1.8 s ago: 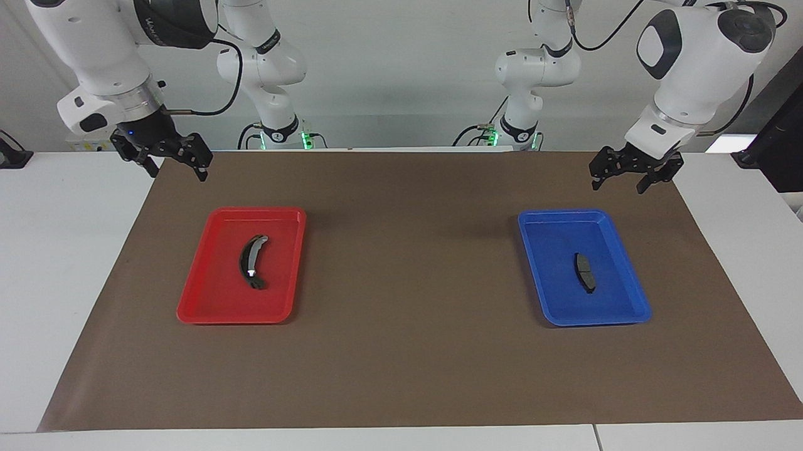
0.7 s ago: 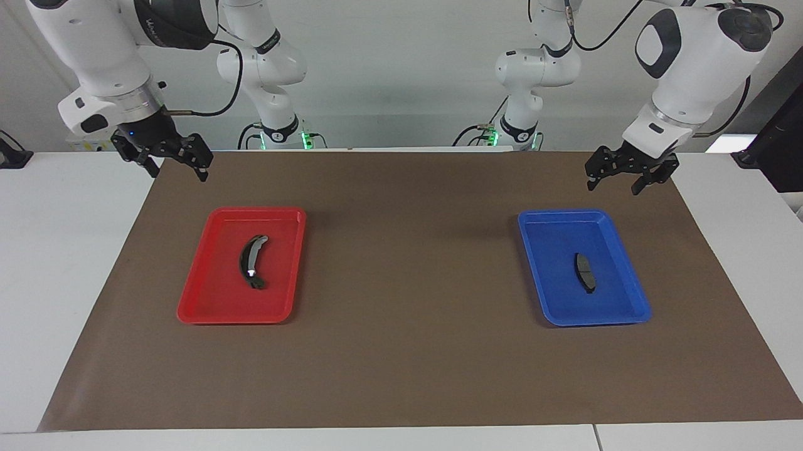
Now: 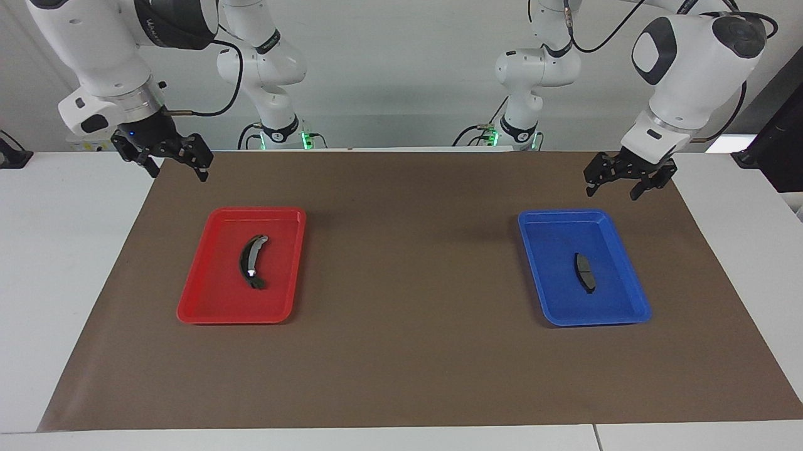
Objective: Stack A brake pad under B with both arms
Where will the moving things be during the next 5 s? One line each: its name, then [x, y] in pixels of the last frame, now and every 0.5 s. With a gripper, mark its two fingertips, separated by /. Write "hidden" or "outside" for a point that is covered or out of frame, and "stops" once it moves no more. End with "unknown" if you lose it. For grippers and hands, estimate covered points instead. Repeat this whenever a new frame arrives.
small dark brake pad: [585, 272] [585, 272] [585, 272] [585, 272] [585, 272] [585, 273] [588, 271] [547, 265] [466, 256] [424, 263] [422, 263]
robot's left gripper: [594, 192]/[635, 195] [591, 205]/[630, 208] [581, 246]/[617, 247] [574, 265]/[607, 265] [571, 270]/[602, 270] [577, 272]/[592, 271] [581, 272]/[595, 271] [552, 262]/[568, 264] [458, 253]/[473, 254] [416, 263]/[430, 263] [410, 263]/[433, 262]
robot's right gripper: [157, 174]/[202, 178] [158, 174]/[203, 178] [158, 174]/[203, 178] [158, 174]/[203, 178] [158, 174]/[203, 178] [159, 175]/[204, 179] [160, 175]/[205, 179] [185, 204]/[226, 205] [219, 253]/[255, 253] [233, 263]/[267, 261] [232, 262]/[263, 259]

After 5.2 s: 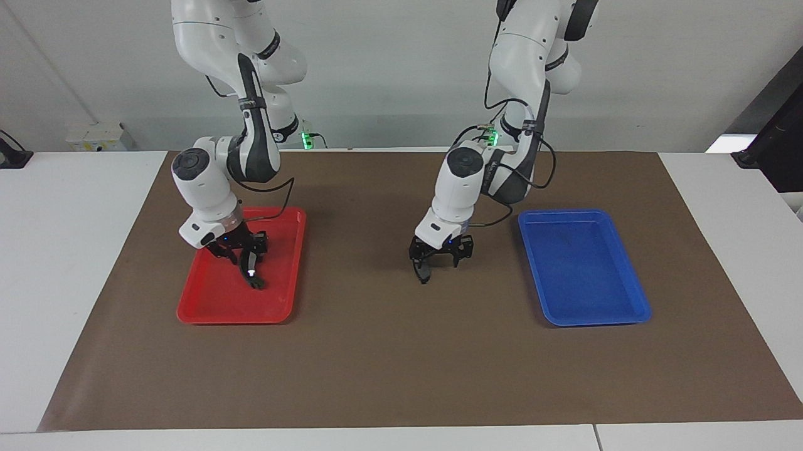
long curved brake shoe: [252, 262] [249, 258] [327, 249] [397, 256] [418, 262] stops
robot's left gripper: [420, 267]/[452, 265] [518, 248]/[556, 250] [589, 208]/[630, 211] [612, 187]/[652, 191] stops
robot's right gripper: [235, 262]/[261, 259] [239, 260]/[255, 259] [313, 247]/[329, 246] [388, 257]/[404, 257] [406, 263]/[421, 262] [407, 265]/[422, 264] [406, 266]/[421, 264] [404, 263]/[427, 261] [394, 262]/[427, 259] [321, 251]/[360, 256] [214, 221]/[254, 229]

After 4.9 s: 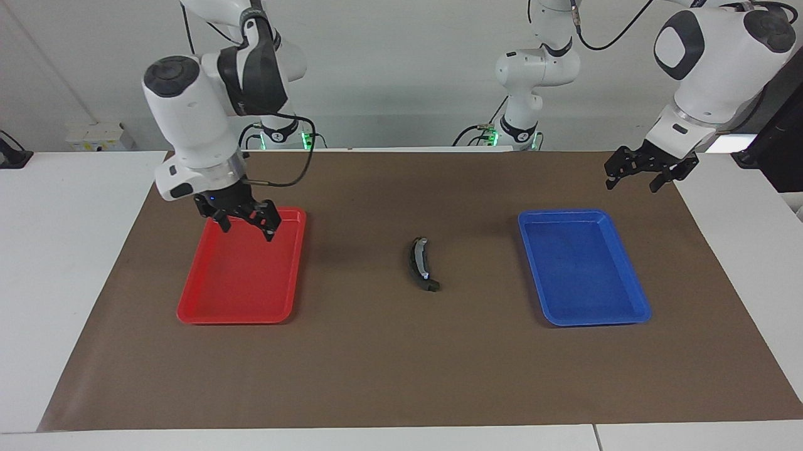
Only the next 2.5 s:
robot's right gripper: [228, 229]/[268, 238] [171, 176]/[214, 182] [159, 155]/[204, 160] [164, 157]/[210, 161] stops

